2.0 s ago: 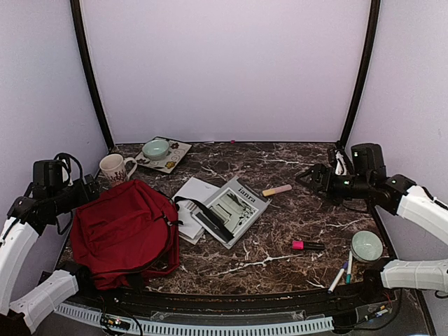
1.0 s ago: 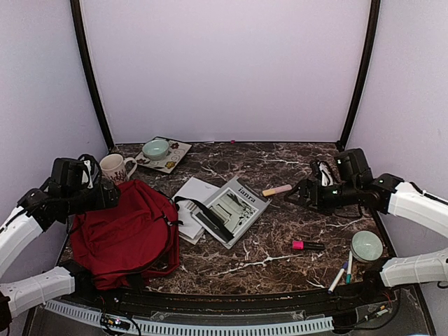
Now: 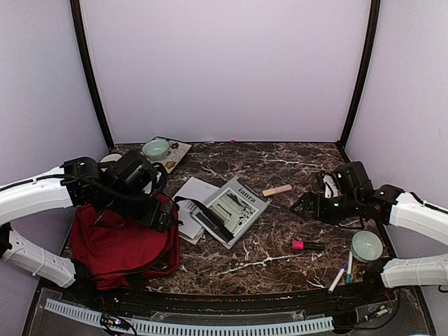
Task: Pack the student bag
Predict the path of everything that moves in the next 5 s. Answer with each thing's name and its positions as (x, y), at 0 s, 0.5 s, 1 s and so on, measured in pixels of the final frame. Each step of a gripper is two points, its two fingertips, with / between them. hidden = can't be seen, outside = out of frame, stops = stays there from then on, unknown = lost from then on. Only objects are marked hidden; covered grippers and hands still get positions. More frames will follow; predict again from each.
red backpack: (125, 234) (125, 234) (125, 234) (125, 234) (125, 234) (125, 234) (125, 234) (125, 234) (127, 235) (133, 236) (139, 236)
robot's left gripper: (148, 213)/(174, 221) (152, 219)/(179, 228) (135, 198)/(166, 195) (130, 198)/(156, 190) (133, 203)/(153, 192) (135, 204)/(152, 194) (136, 203)/(149, 195) (141, 208)/(153, 197) (157, 216)/(169, 206) (174, 212)/(174, 212) (185, 196)/(185, 196)
robot's right gripper: (291, 209)/(312, 216) (294, 208)/(314, 214) (270, 200)/(288, 194) (219, 213)/(230, 192) (184, 234)/(188, 208) (178, 235)/(180, 218) (172, 225)/(173, 222) (171, 228)/(171, 228) (178, 227)/(178, 227) (184, 228)/(184, 228) (205, 227)/(205, 227)

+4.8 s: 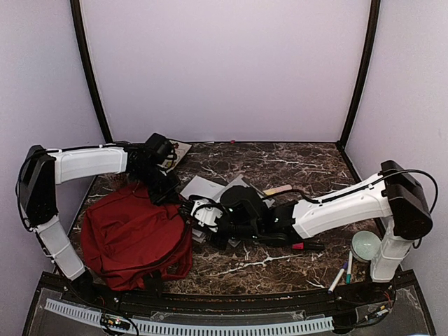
red backpack: (136, 236) (143, 237) (147, 238) (150, 240) (156, 239) (159, 234) (160, 232) (160, 236) (161, 237) stops
grey ianra magazine: (236, 210) (241, 208) (244, 207) (245, 207) (247, 207) stops
white notebook: (202, 207) (206, 206) (208, 205) (209, 205) (210, 204) stops
robot's left gripper: (180, 202)/(180, 202) (186, 183)/(187, 183) (180, 206)/(199, 195) (189, 217)/(203, 211) (202, 213)/(204, 213) (194, 197)/(195, 196) (189, 193)/(190, 192) (186, 193)/(190, 192) (185, 194)/(200, 187) (215, 211)/(230, 207) (222, 219)/(223, 219)
robot's right gripper: (193, 227)/(193, 227) (210, 226)/(210, 226) (211, 225)/(211, 225) (215, 227)/(215, 227) (220, 225)/(220, 225) (219, 237)/(219, 236) (219, 238)/(219, 238) (227, 231)/(227, 231) (231, 231)/(231, 231) stops

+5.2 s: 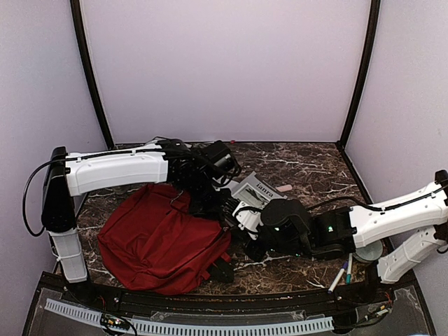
robot's left gripper: (221, 219)/(222, 219) (219, 206)/(220, 206) (208, 194)/(209, 194) (197, 182)/(202, 181) (163, 169)/(178, 164) (142, 178)/(156, 173) (140, 211)/(153, 207) (149, 227)/(164, 223) (161, 233)/(178, 230) (163, 234)/(180, 231) (181, 244)/(200, 242)
robot's right gripper: (232, 231)/(232, 231) (219, 242)/(219, 242) (200, 245)/(200, 245) (191, 251)/(191, 251) (189, 262)/(190, 257) (189, 269)/(190, 260) (216, 198)/(241, 191) (231, 195)/(261, 200) (224, 200)/(250, 204) (206, 210)/(221, 214) (204, 209)/(204, 210)

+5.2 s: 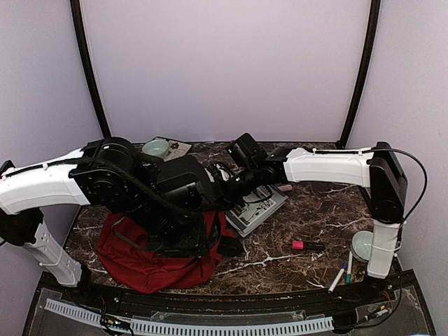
robot's left gripper: (189, 254)/(208, 252) (199, 272)/(214, 270) (202, 275)/(209, 274) (201, 269)/(202, 269) (190, 255)/(191, 255) (186, 254)/(187, 254) (205, 251)/(205, 251) (220, 251)/(221, 251) (222, 250)/(223, 250) (219, 252)/(220, 252) (206, 256)/(206, 256)
robot's right gripper: (203, 210)/(204, 210) (206, 214)/(206, 214) (209, 217)/(209, 217) (210, 217)/(210, 218) (218, 218)/(218, 218) (218, 208)/(218, 209) (222, 193)/(249, 198) (225, 200)/(252, 211) (228, 230)/(251, 241) (226, 232)/(231, 235) (228, 233)/(229, 233)

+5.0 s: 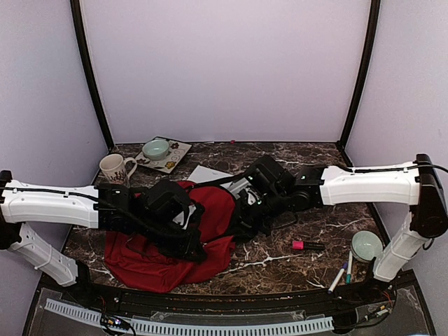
robot's left gripper: (203, 256)/(204, 256) (175, 263)/(175, 263) (169, 263)/(170, 263) (166, 265)/(166, 265) (161, 267)/(161, 267) (158, 266)/(159, 266) (176, 251)/(186, 255) (217, 213)/(232, 218) (247, 187)/(260, 190) (236, 187)/(247, 190) (221, 194)/(231, 196)
robot's right gripper: (229, 233)/(229, 233) (230, 234)/(231, 234) (231, 236)/(231, 236) (231, 239)/(231, 240) (224, 246)/(225, 246) (222, 245)/(229, 246) (237, 227)/(261, 229) (269, 197)/(296, 207) (273, 195)/(291, 207) (272, 207)/(280, 214) (272, 203)/(275, 205)

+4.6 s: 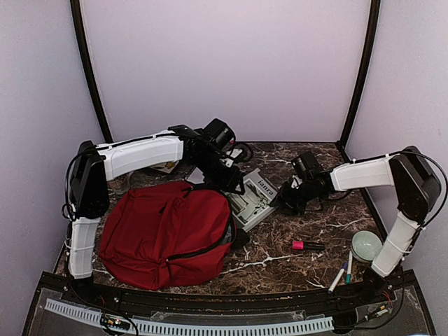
grey ianra magazine: (251, 200) (246, 201) (251, 191) (257, 181) (259, 171) (235, 163) (229, 160) (223, 183) (224, 204) (233, 208) (243, 208)
robot's left gripper: (233, 192)/(243, 194) (216, 192)/(226, 193) (186, 192)/(197, 194) (179, 186)/(196, 188) (188, 174)/(206, 174) (191, 171)/(208, 168) (205, 171)/(205, 171) (200, 190)/(201, 190) (197, 211)/(197, 211) (203, 218)/(203, 218) (216, 206)/(216, 206)
robot's right gripper: (271, 204)/(279, 211) (270, 201)/(271, 202) (275, 190)/(275, 190) (290, 174)/(290, 174) (290, 167)/(290, 167) (270, 158)/(270, 158) (263, 156)/(264, 157) (281, 165)/(295, 177) (294, 183)/(309, 188) (286, 208)/(287, 192) (286, 214)/(279, 199)

